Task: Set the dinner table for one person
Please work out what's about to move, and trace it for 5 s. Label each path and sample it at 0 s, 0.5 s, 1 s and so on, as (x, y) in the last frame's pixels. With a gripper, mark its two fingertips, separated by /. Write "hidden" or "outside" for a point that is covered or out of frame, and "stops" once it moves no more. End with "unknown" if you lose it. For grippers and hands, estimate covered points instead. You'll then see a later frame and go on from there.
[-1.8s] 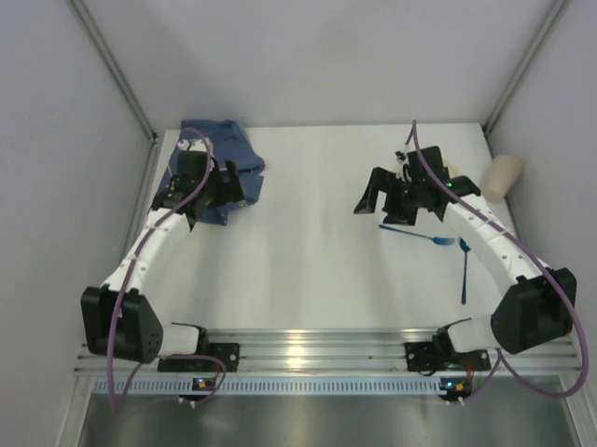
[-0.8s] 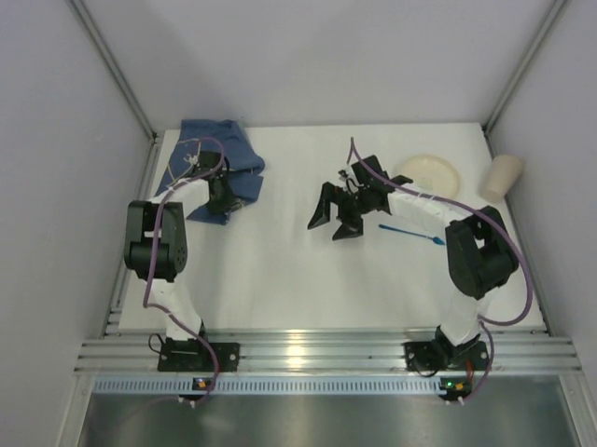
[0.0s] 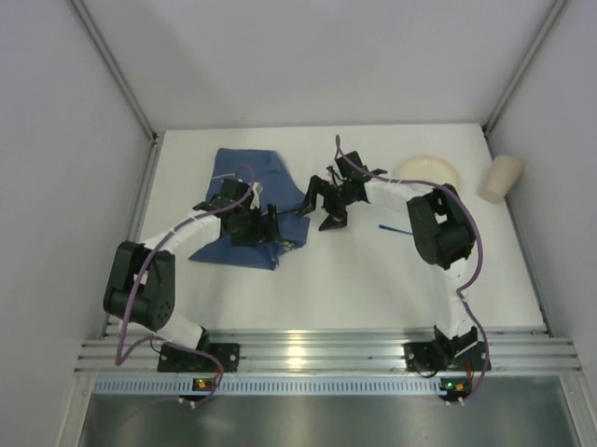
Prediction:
blue cloth placemat: (250, 210) (250, 210) (253, 210) (259, 210) (272, 204) (282, 207) (291, 200) (290, 154) (288, 184) (288, 218) (290, 220)
robot's left gripper: (256, 244)/(282, 242) (220, 233)/(248, 222) (185, 270)/(206, 248) (206, 253)/(206, 253) (199, 245)/(199, 245) (199, 252)/(199, 252) (213, 233)/(213, 233) (202, 169)/(202, 169) (198, 255)/(198, 255) (196, 253)/(196, 253) (182, 252)/(206, 230)
robot's right gripper: (298, 215)/(318, 227) (291, 216)/(306, 226) (297, 228)/(297, 228) (310, 228)/(310, 228) (369, 215)/(369, 215) (387, 229)/(387, 229) (390, 184)/(390, 184) (384, 94)/(384, 94) (372, 252)/(372, 252) (368, 269)/(371, 271) (386, 182)/(409, 194)

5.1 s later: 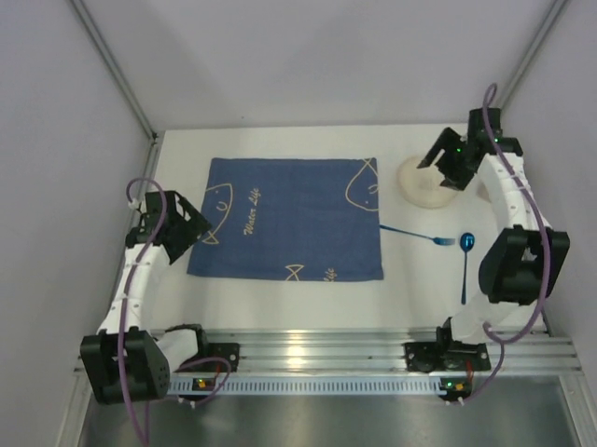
cream plate: (426, 181) (426, 181) (421, 182) (365, 166) (296, 181) (276, 211) stops
robot's left gripper: (182, 252)/(206, 229) (188, 251)/(212, 230) (196, 253)/(219, 233) (199, 252)/(222, 232) (195, 251)/(220, 233) (193, 254)/(220, 237) (206, 246)/(232, 230) (214, 249)/(240, 233) stops
robot's right gripper: (419, 168)/(438, 183) (436, 191)/(451, 205) (444, 201)/(444, 201) (411, 172)/(411, 172) (321, 187)/(321, 187) (297, 213)/(311, 216) (352, 192)/(376, 201) (415, 233)/(437, 251) (414, 231)/(433, 250) (418, 211)/(432, 225) (427, 217)/(427, 217)

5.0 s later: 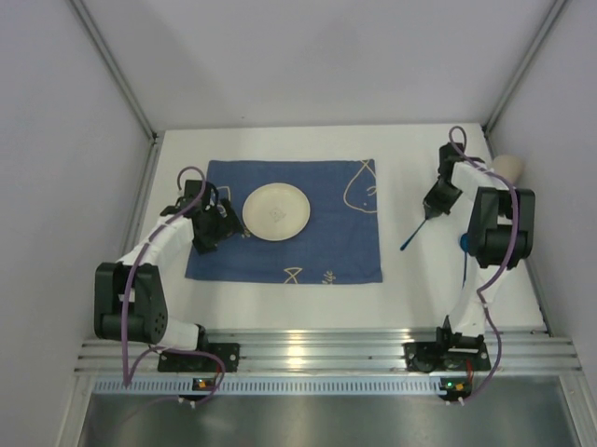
blue fork: (422, 224) (406, 208) (361, 190) (354, 196) (354, 197) (354, 199) (351, 201) (338, 204) (267, 203) (232, 215) (230, 226)
robot's left gripper: (217, 248)/(243, 233) (220, 240)/(246, 225) (298, 199)/(322, 196) (334, 210)/(354, 210) (330, 201)/(349, 201) (333, 201)/(350, 202) (349, 210)/(359, 211) (349, 211)/(349, 211) (249, 199)/(249, 199) (237, 228)/(237, 228) (237, 236)/(241, 235)
robot's right gripper: (427, 217)/(427, 217) (410, 197)/(410, 197) (361, 174)/(361, 174) (356, 181)/(356, 181) (357, 184)/(357, 184) (357, 188)/(357, 188) (355, 189)/(355, 189) (338, 181)/(365, 192) (360, 183)/(387, 198) (364, 197)/(391, 211) (368, 197)/(394, 210)

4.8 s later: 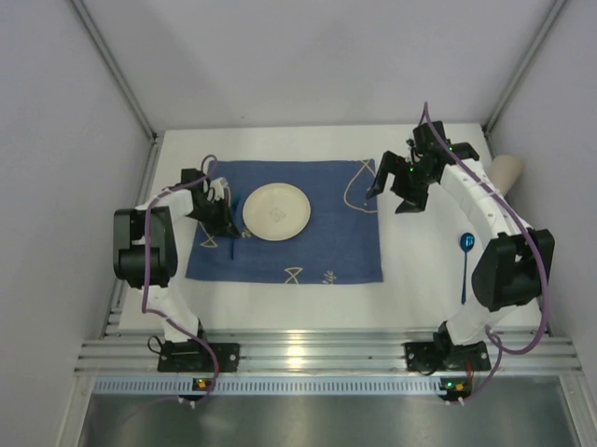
blue spoon: (465, 265) (465, 265) (465, 265) (465, 265) (465, 265) (462, 265) (380, 224) (329, 215) (317, 225) stops
robot's left gripper: (239, 236)/(239, 236) (209, 229)/(233, 223) (206, 220)/(234, 211) (217, 227)/(243, 217) (220, 235)/(246, 226) (212, 238)/(239, 227) (214, 235)/(240, 222) (212, 231)/(238, 219) (212, 233)/(239, 221) (220, 236)/(246, 223) (224, 233)/(248, 220)
robot's right gripper: (368, 197)/(395, 210) (371, 199)/(398, 212) (408, 203)/(437, 219) (457, 248)/(480, 271) (461, 262)/(473, 272) (465, 262)/(465, 262) (387, 180)/(387, 180) (326, 221)/(326, 221) (308, 210)/(332, 219) (444, 135)/(466, 155) (477, 157)/(501, 175)

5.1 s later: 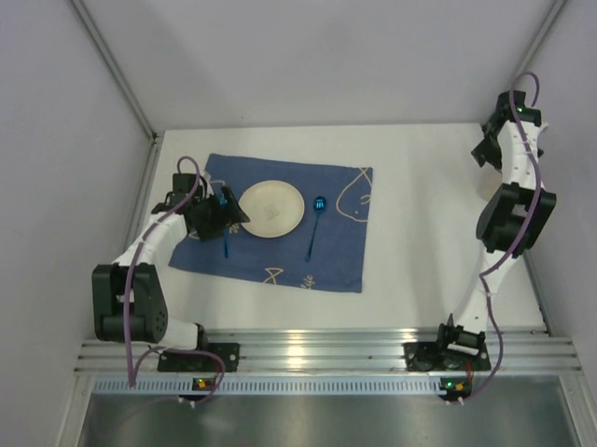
beige cup: (501, 179) (501, 179) (501, 179) (501, 179) (501, 179) (499, 175) (452, 157) (383, 177) (335, 205) (320, 210) (315, 214)
robot's left gripper: (224, 233)/(248, 220) (228, 216)/(253, 204) (243, 218)/(270, 208) (259, 228)/(288, 222) (267, 235)/(297, 229) (268, 240)/(298, 236) (276, 218)/(305, 216) (285, 167)/(306, 162) (293, 151)/(299, 149) (303, 179)/(306, 174) (314, 181)/(313, 177)
robot's right gripper: (483, 166)/(507, 183) (482, 194)/(503, 211) (492, 183)/(512, 203) (484, 182)/(503, 199) (482, 182)/(502, 199) (481, 181)/(496, 195) (463, 174)/(480, 188) (373, 196)/(389, 205) (334, 231)/(347, 238) (323, 232)/(335, 238) (320, 234)/(332, 241)

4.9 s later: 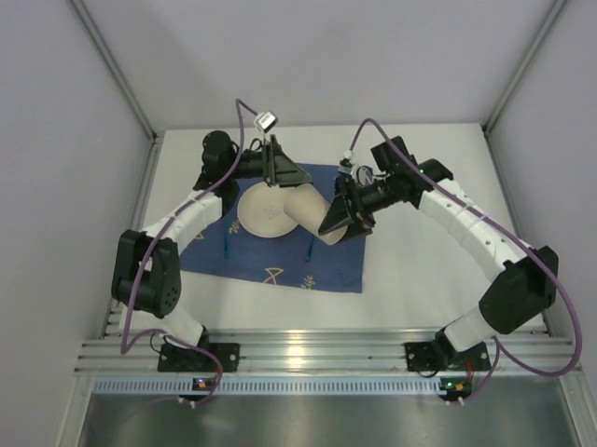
beige cup: (315, 213) (313, 215) (314, 220) (316, 221) (312, 212) (314, 203) (318, 194) (322, 186) (323, 176) (336, 183) (342, 183)
robot's left gripper: (313, 180)/(312, 177) (314, 181)/(311, 178) (303, 193)/(303, 189) (288, 187)/(288, 183) (290, 194)/(289, 190) (289, 204)/(289, 202) (288, 199)/(288, 199) (310, 180)/(310, 180) (328, 167)/(329, 167) (345, 180)/(348, 181) (336, 175)/(355, 184)
robot's right gripper: (320, 234)/(332, 241) (320, 235)/(331, 242) (322, 239)/(334, 245) (323, 240)/(336, 245) (317, 231)/(330, 236) (317, 229)/(330, 234) (313, 221)/(323, 227) (349, 219)/(374, 227) (398, 242)/(427, 253) (400, 264)/(430, 275) (399, 265)/(428, 275)

